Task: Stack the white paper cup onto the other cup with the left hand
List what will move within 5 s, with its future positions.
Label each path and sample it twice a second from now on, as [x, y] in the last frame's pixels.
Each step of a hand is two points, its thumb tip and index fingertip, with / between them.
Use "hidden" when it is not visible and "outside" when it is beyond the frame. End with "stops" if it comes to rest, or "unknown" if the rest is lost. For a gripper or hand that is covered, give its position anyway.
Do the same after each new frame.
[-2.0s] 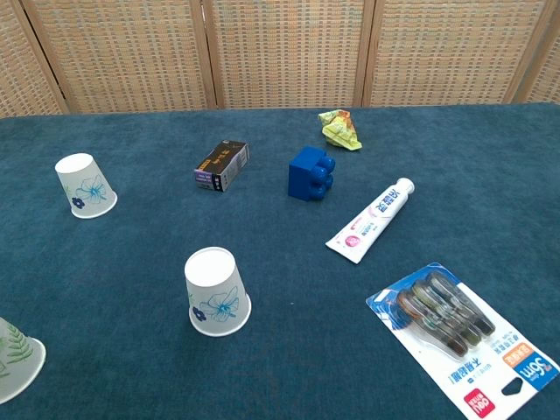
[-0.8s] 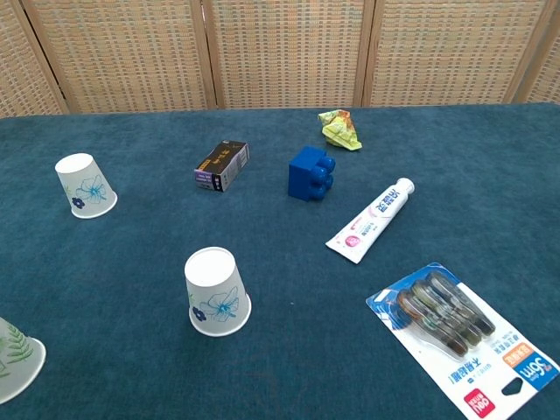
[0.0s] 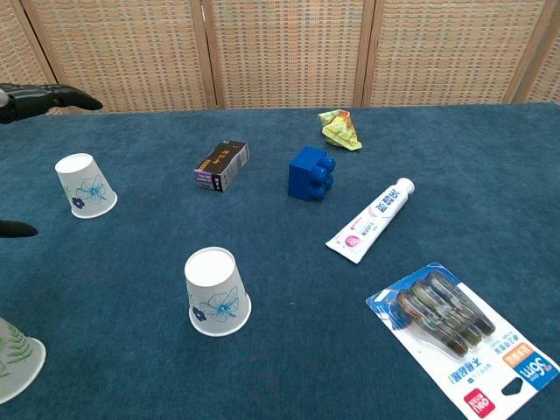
white paper cup with blue flowers: [217, 291] [217, 291] [217, 291] [217, 291] [216, 295] [201, 270] [137, 232] [103, 203] [96, 202] [95, 207] [92, 210]
silver and black robot hand: [36, 232]/[101, 107] [116, 256]/[190, 151] [167, 284]/[242, 197] [184, 297]/[240, 237] [192, 303]/[227, 257] [178, 279]/[209, 234] [116, 240]/[141, 198] [83, 211]/[104, 171] [78, 209]/[95, 170] [77, 213]/[98, 167] [73, 215]/[105, 150]

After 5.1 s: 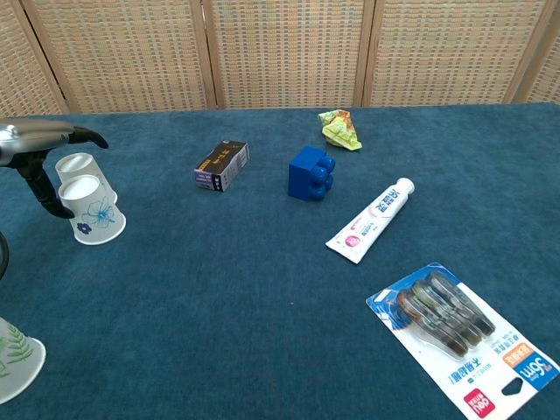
white paper cup with green flowers: [5, 360] [5, 360] [5, 360] [5, 360] [5, 360] [5, 360] [3, 351] [7, 283] [17, 178] [34, 129] [51, 136]
silver and black robot hand: [73, 215]/[107, 147] [66, 212]/[115, 135] [13, 262]/[83, 170] [0, 284]/[28, 202] [0, 337]/[10, 263] [0, 361]/[15, 302] [0, 363]/[4, 316] [0, 294]/[8, 251] [0, 189]/[20, 150] [16, 138]/[39, 105] [36, 143]/[53, 111]

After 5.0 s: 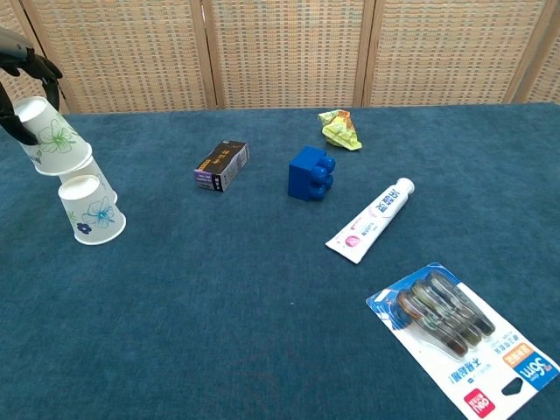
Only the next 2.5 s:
white paper cup with green flowers: [51, 136] [61, 145] [65, 149] stops
silver and black robot hand: [36, 143]/[53, 111] [49, 150]/[66, 119] [57, 145]/[87, 97] [37, 83]/[73, 43] [7, 4]/[46, 0] outside

